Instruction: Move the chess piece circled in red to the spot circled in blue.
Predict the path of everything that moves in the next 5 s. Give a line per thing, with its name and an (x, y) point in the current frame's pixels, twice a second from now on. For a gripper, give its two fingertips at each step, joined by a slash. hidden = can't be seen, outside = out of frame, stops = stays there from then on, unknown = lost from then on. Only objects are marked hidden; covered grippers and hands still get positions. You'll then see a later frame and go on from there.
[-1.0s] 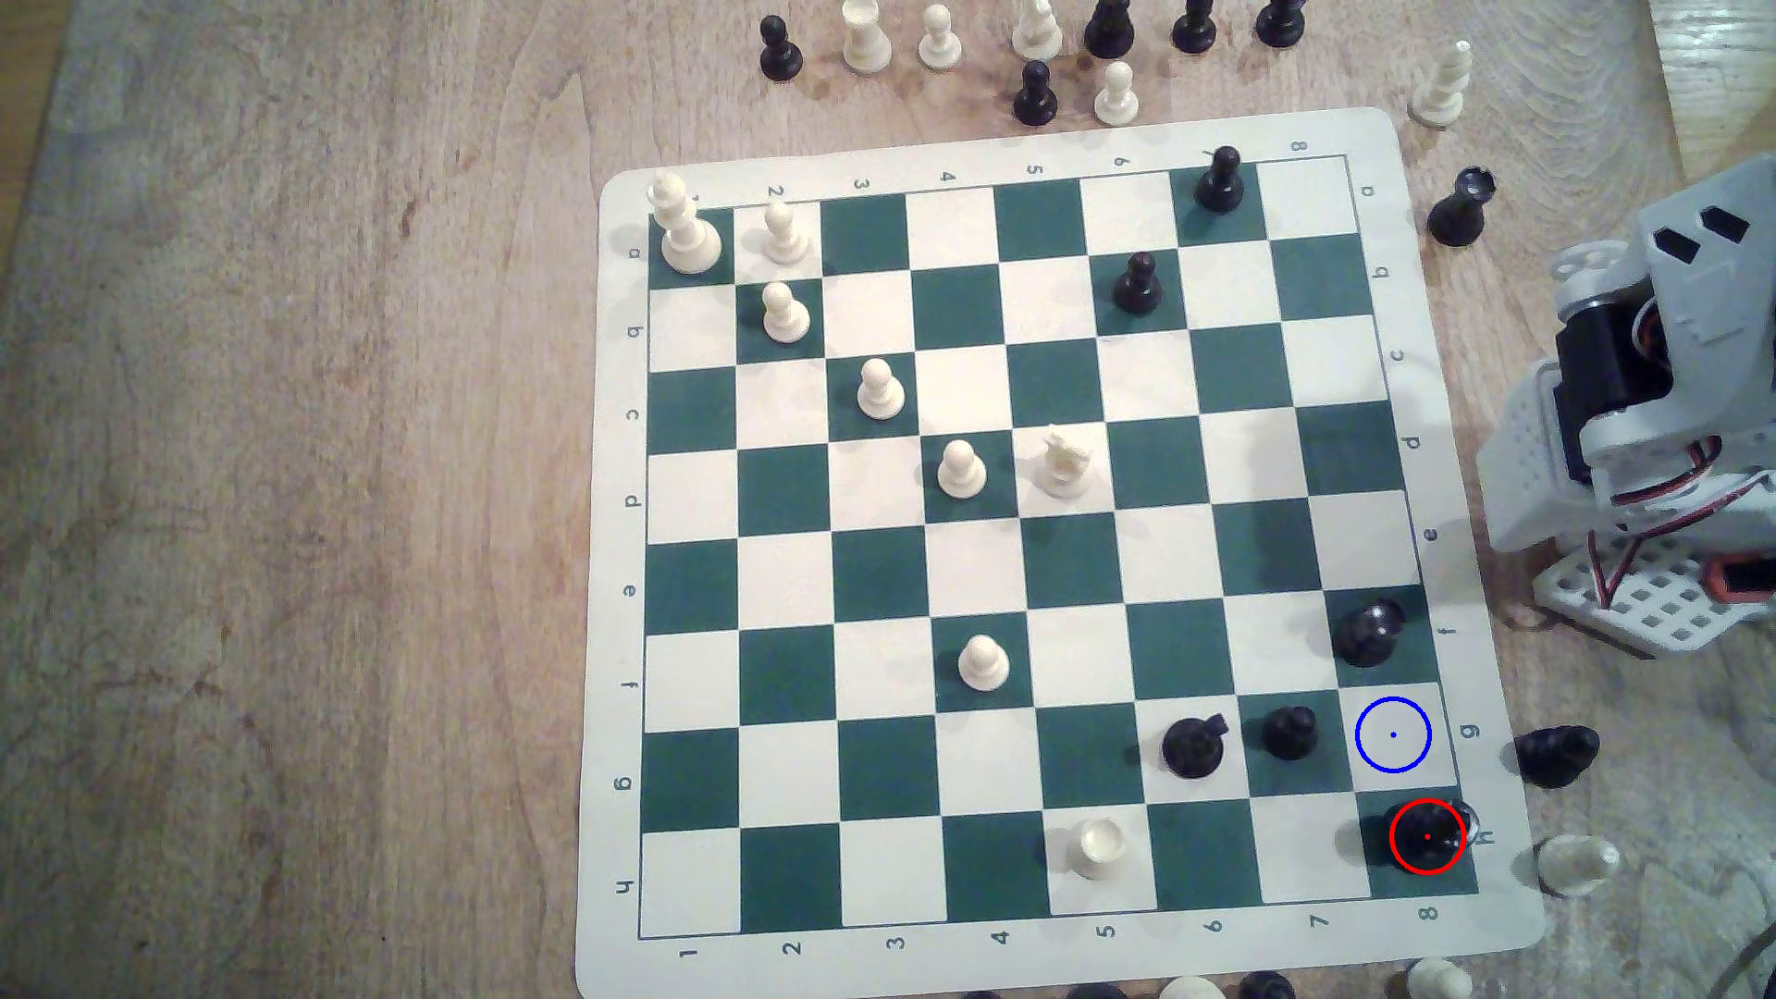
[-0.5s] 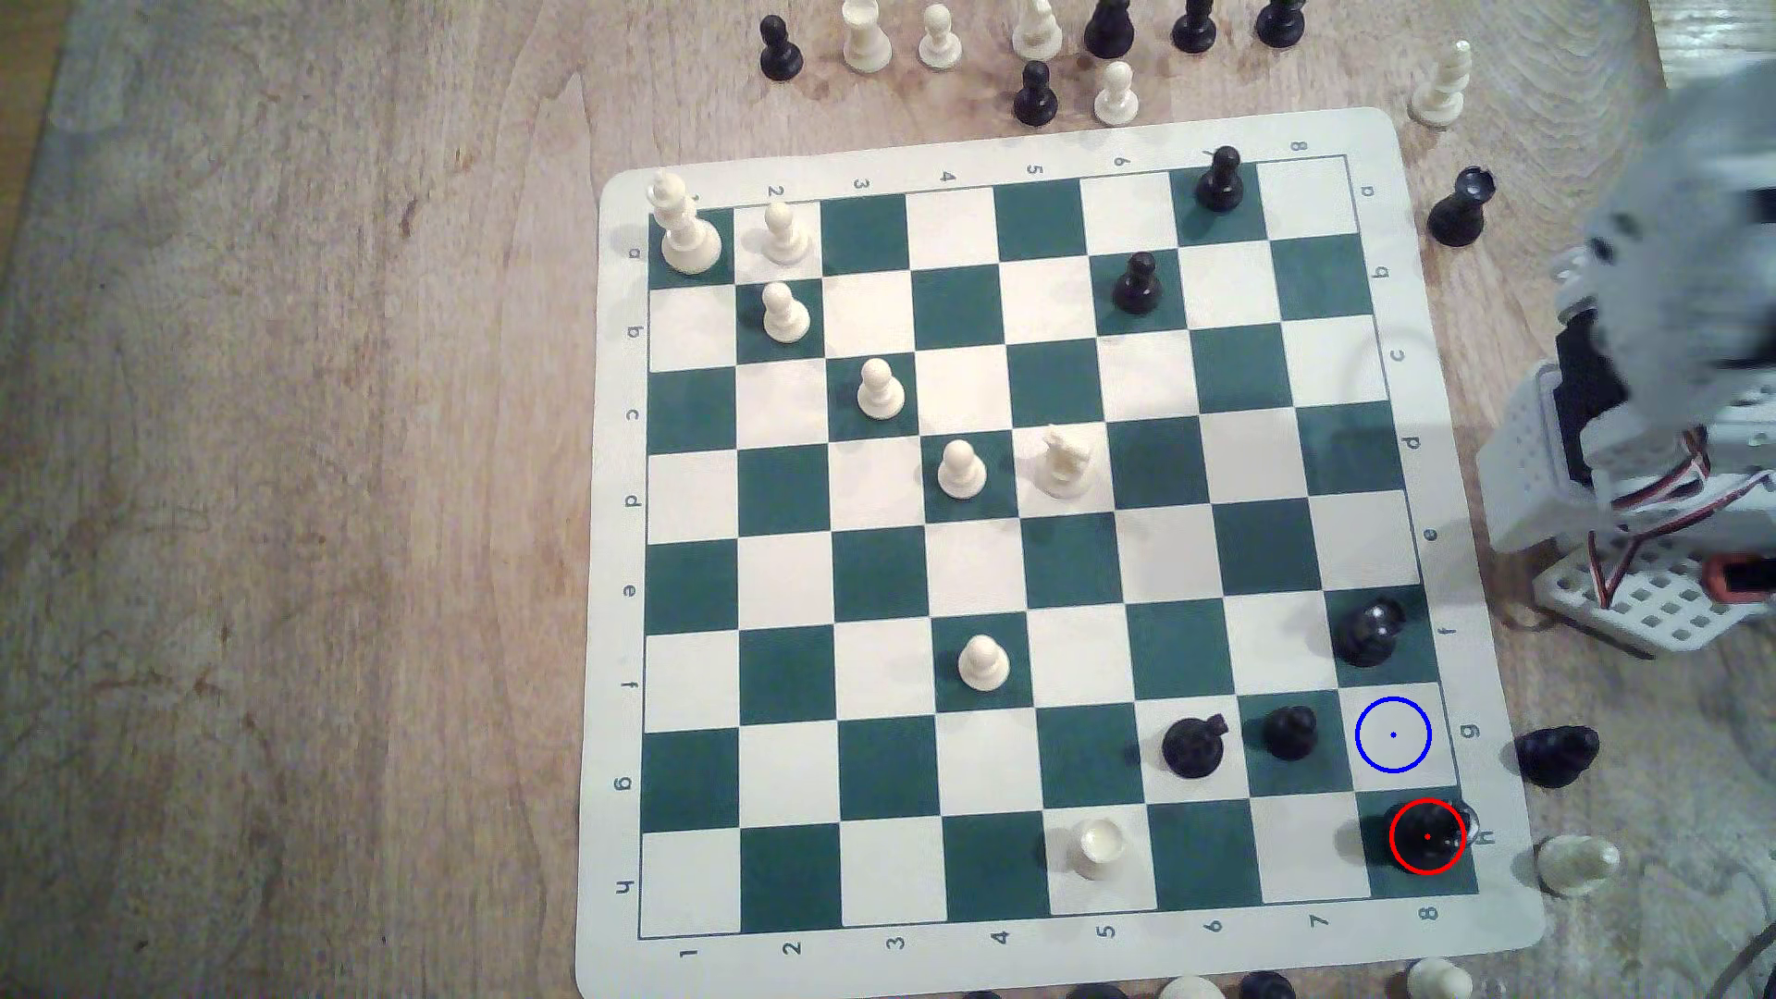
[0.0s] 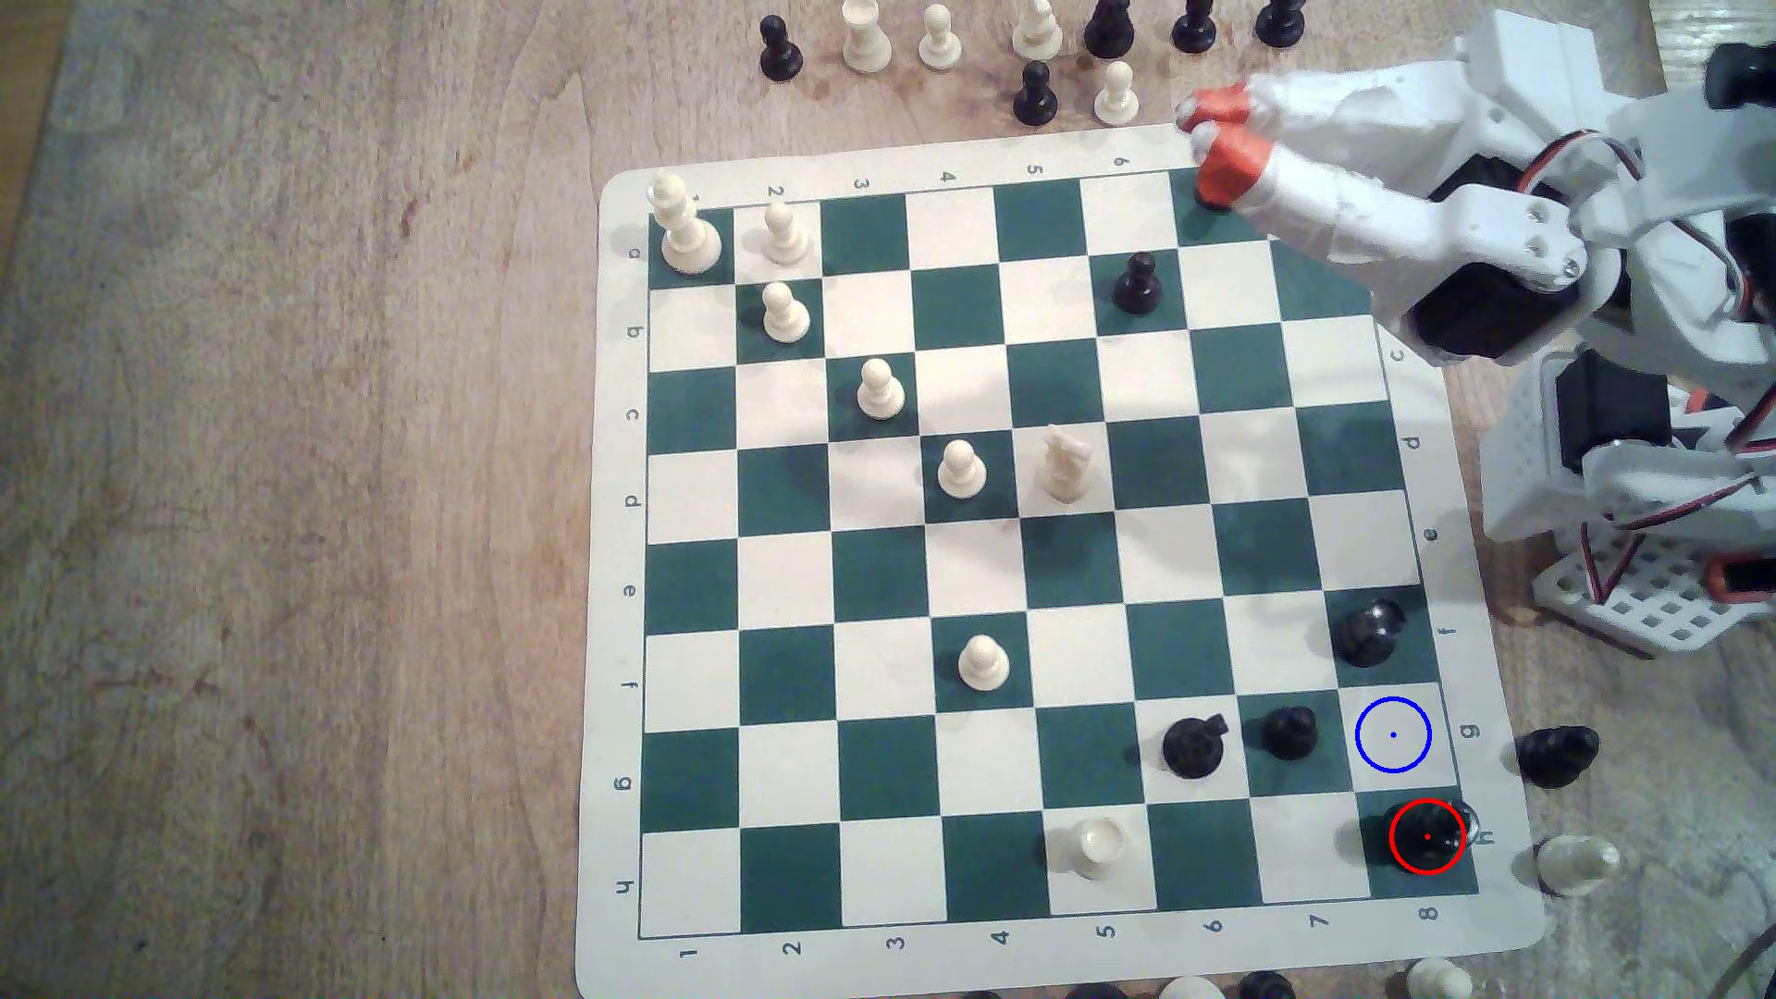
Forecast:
gripper: (1180, 168)/(1179, 169) (1269, 471)/(1272, 471) (1383, 696)/(1416, 676) (1446, 726)/(1483, 686) (1466, 733)/(1500, 692) (1470, 804)/(1498, 764) (1455, 837)/(1479, 800) (1457, 849)/(1481, 812) stops

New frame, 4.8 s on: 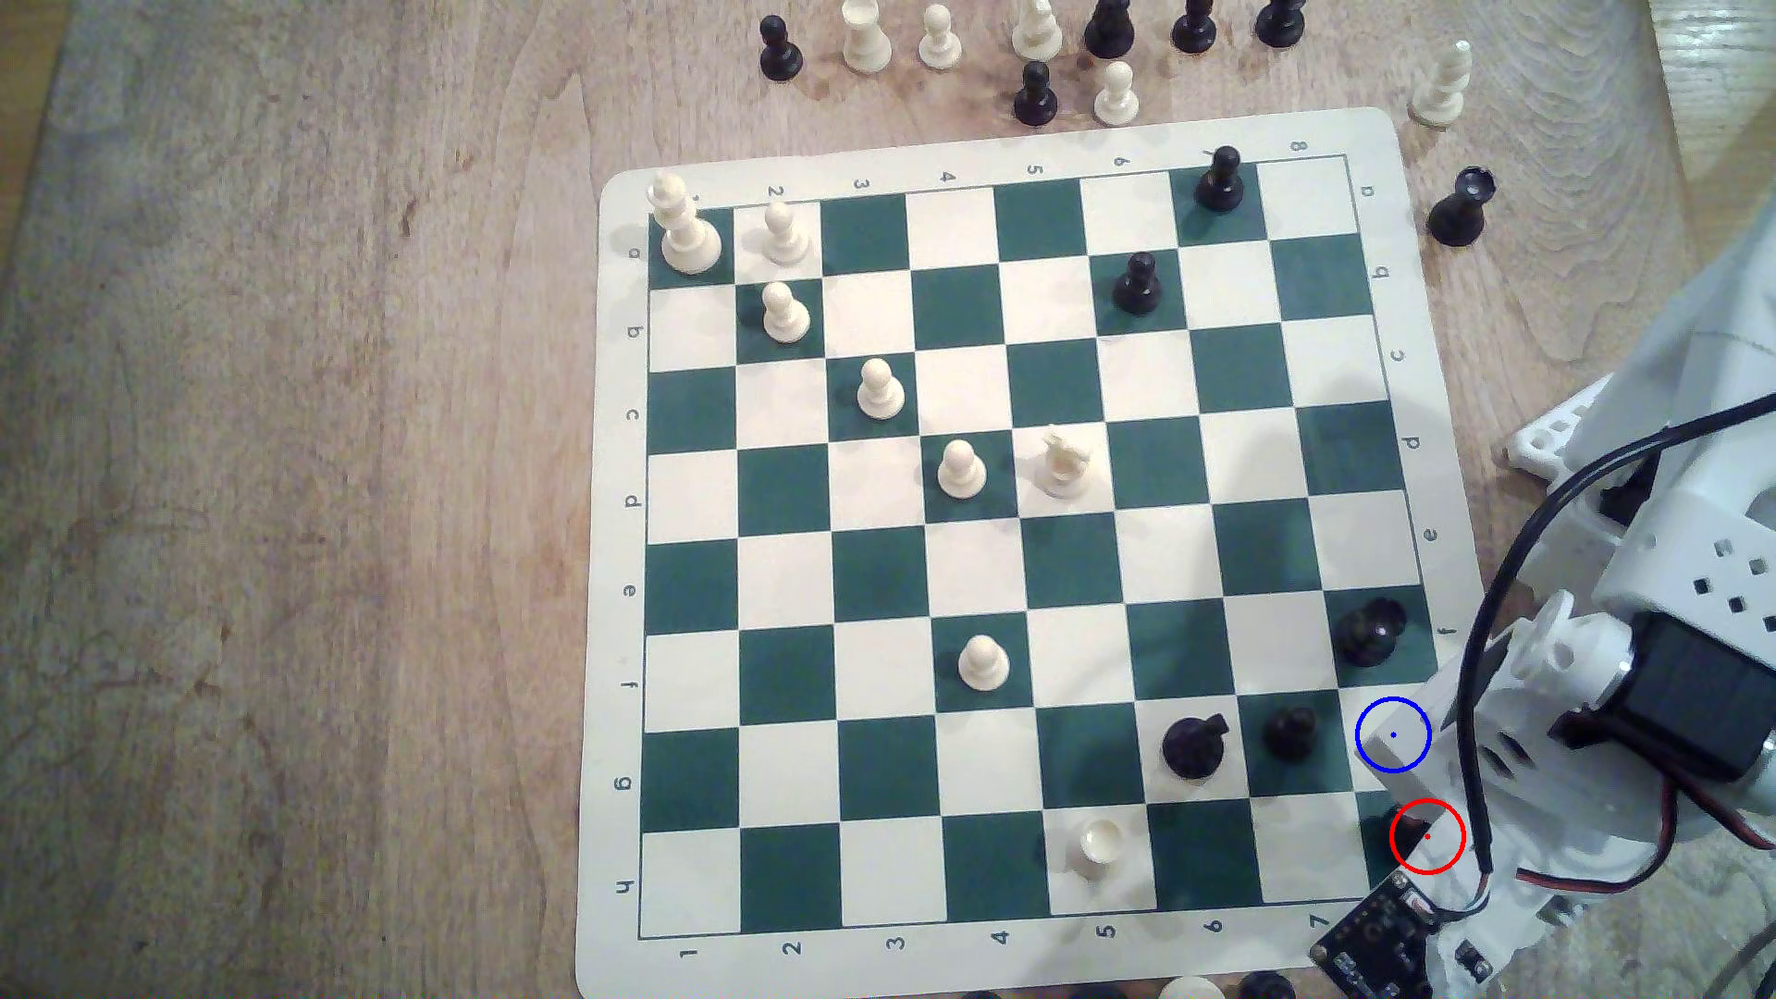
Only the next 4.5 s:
black chess king: (1435, 832) (1438, 832) (1440, 832) hidden hidden hidden hidden hidden (1404, 730) (1404, 730)
gripper: (1453, 855)/(1476, 818) (1453, 852)/(1474, 819) (1468, 838)/(1478, 820) (1487, 798)/(1498, 781) (1467, 758)/(1479, 742) (1433, 752)/(1445, 738) (1433, 743)/(1445, 728) (1419, 739)/(1439, 717) (1434, 724)/(1472, 683) (1470, 693)/(1507, 653)

